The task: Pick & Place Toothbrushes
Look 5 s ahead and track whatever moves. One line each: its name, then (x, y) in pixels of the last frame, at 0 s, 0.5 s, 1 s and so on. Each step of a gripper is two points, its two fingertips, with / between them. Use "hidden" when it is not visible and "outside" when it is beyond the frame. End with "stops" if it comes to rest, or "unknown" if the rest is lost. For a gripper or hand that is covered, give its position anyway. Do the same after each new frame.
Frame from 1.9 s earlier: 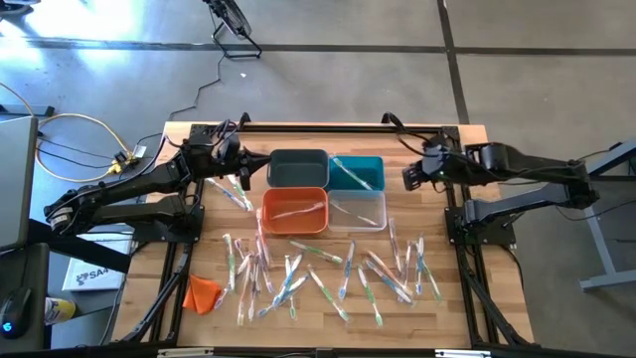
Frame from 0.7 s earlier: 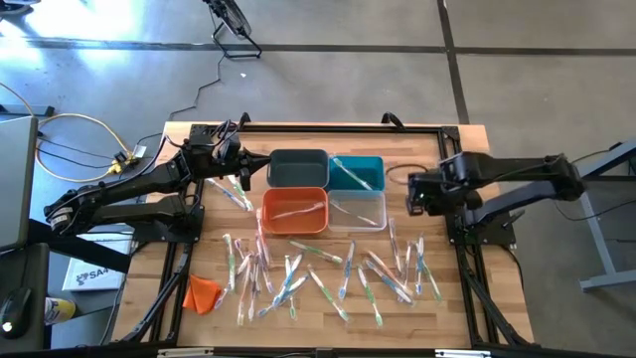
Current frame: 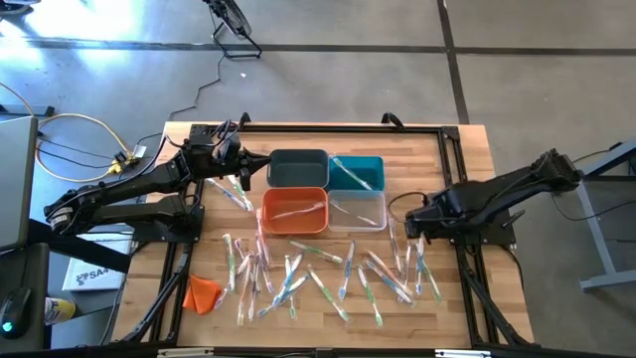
blue wrapped toothbrush: (419, 265) (419, 265) (419, 265) (419, 265) (419, 265) (419, 265) (420, 265) (421, 266) (423, 266) (416, 258) (400, 231)
robot's right gripper: (432, 235)/(432, 235) (434, 246)/(435, 246) (427, 241)/(435, 241) (423, 243)/(433, 243) (420, 241)/(430, 242) (417, 240)/(426, 241) (418, 245)/(427, 245) (419, 244)/(428, 244) (422, 245)/(425, 245) (420, 238)/(423, 238) (399, 209)/(401, 209)

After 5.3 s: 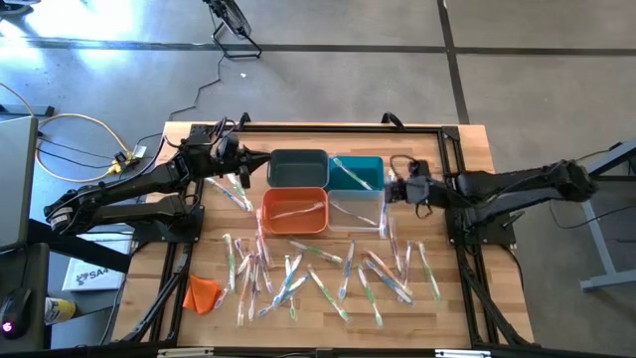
blue wrapped toothbrush: (387, 204) (367, 163) (350, 148) (339, 136) (331, 132) (326, 137) (325, 141) (324, 142) (324, 143) (323, 145) (320, 149)
robot's left gripper: (271, 155)/(272, 156) (273, 156)/(273, 156) (282, 152)/(282, 152) (288, 141)/(291, 144) (298, 133)/(299, 136) (310, 141)/(310, 145) (315, 144)/(316, 149) (318, 148)/(319, 153) (318, 149)/(319, 154) (319, 154)/(320, 159) (321, 156)/(322, 161)
robot's right gripper: (385, 184)/(387, 184) (366, 146)/(368, 145) (349, 127)/(350, 127) (338, 118)/(339, 117) (330, 115)/(331, 114) (325, 121)/(326, 120) (322, 128)/(323, 126) (322, 127)/(323, 126) (321, 129)/(322, 128) (321, 130)/(322, 129) (318, 136)/(319, 134)

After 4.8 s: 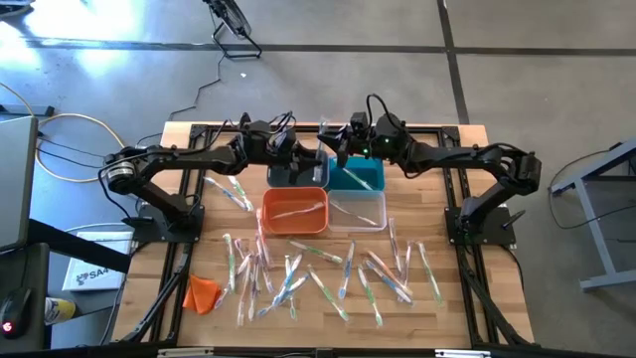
blue wrapped toothbrush: (320, 149) (320, 149) (320, 149) (320, 149) (315, 149) (307, 148) (301, 151) (298, 158) (296, 164) (297, 169) (298, 174)
robot's left gripper: (321, 156)/(322, 161) (321, 158)/(321, 160) (321, 159)/(321, 159) (321, 159)/(321, 160) (319, 155)/(319, 155) (305, 154)/(306, 155) (293, 154)/(293, 155) (293, 159)/(293, 160) (294, 167)/(294, 168) (292, 167)/(293, 167) (290, 171)/(291, 173)
robot's right gripper: (318, 135)/(319, 134) (318, 135)/(319, 133) (318, 136)/(319, 134) (319, 138)/(322, 132) (346, 124)/(350, 116) (352, 126)/(356, 119) (354, 118)/(359, 112) stops

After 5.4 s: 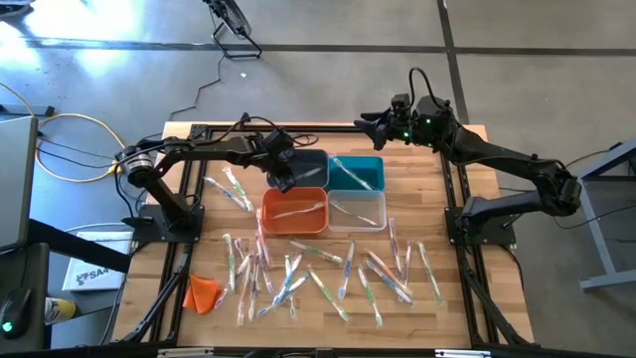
robot's left gripper: (289, 168)/(293, 176) (296, 168)/(299, 173) (299, 165)/(299, 166) (307, 164)/(307, 164) (307, 163)/(307, 163) (300, 157)/(300, 157) (295, 153)/(295, 153) stops
robot's right gripper: (354, 122)/(360, 116) (354, 124)/(359, 118) (353, 126)/(358, 120) (352, 131)/(356, 124) (361, 128)/(362, 128) (386, 135)/(386, 135) (381, 167)/(381, 167) (385, 196)/(385, 196) (388, 204)/(388, 204) (389, 190)/(389, 190) (382, 189)/(382, 188)

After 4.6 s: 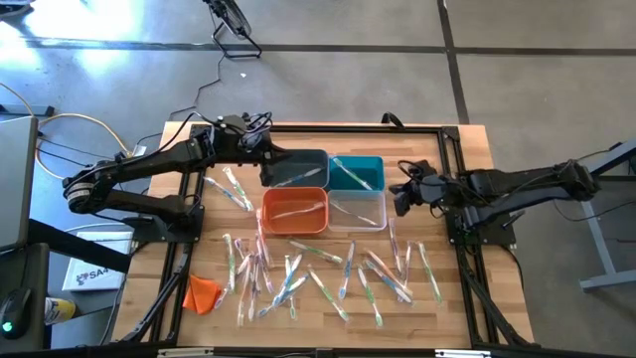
pale pink wrapped toothbrush: (396, 246) (396, 246) (396, 246) (396, 246) (396, 246) (396, 246) (396, 246) (397, 246) (403, 245) (410, 226) (408, 206)
pale pink wrapped toothbrush: (405, 271) (405, 271) (405, 271) (405, 271) (405, 271) (405, 271) (405, 271) (405, 271) (416, 270) stops
robot's right gripper: (389, 188)/(389, 188) (381, 191)/(381, 191) (392, 207)/(392, 207) (394, 229)/(394, 229) (401, 238)/(406, 235) (393, 246)/(401, 241) (393, 251)/(401, 247) (396, 247)/(399, 245) (399, 245)/(399, 245) (412, 230)/(412, 230) (410, 210)/(410, 210)

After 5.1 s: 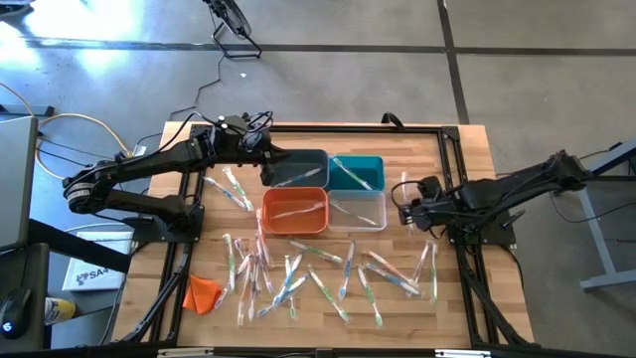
pale pink wrapped toothbrush: (407, 202) (382, 174) (364, 167) (355, 186) (355, 195) (354, 204) (356, 210) stops
robot's right gripper: (408, 205)/(408, 205) (382, 174)/(382, 174) (361, 172)/(361, 172) (356, 189)/(356, 188) (358, 198)/(358, 198) (357, 209)/(357, 209) (359, 212)/(359, 212) (357, 212)/(357, 212) (357, 213)/(359, 207) (359, 196)/(361, 189) (367, 183)/(369, 178)

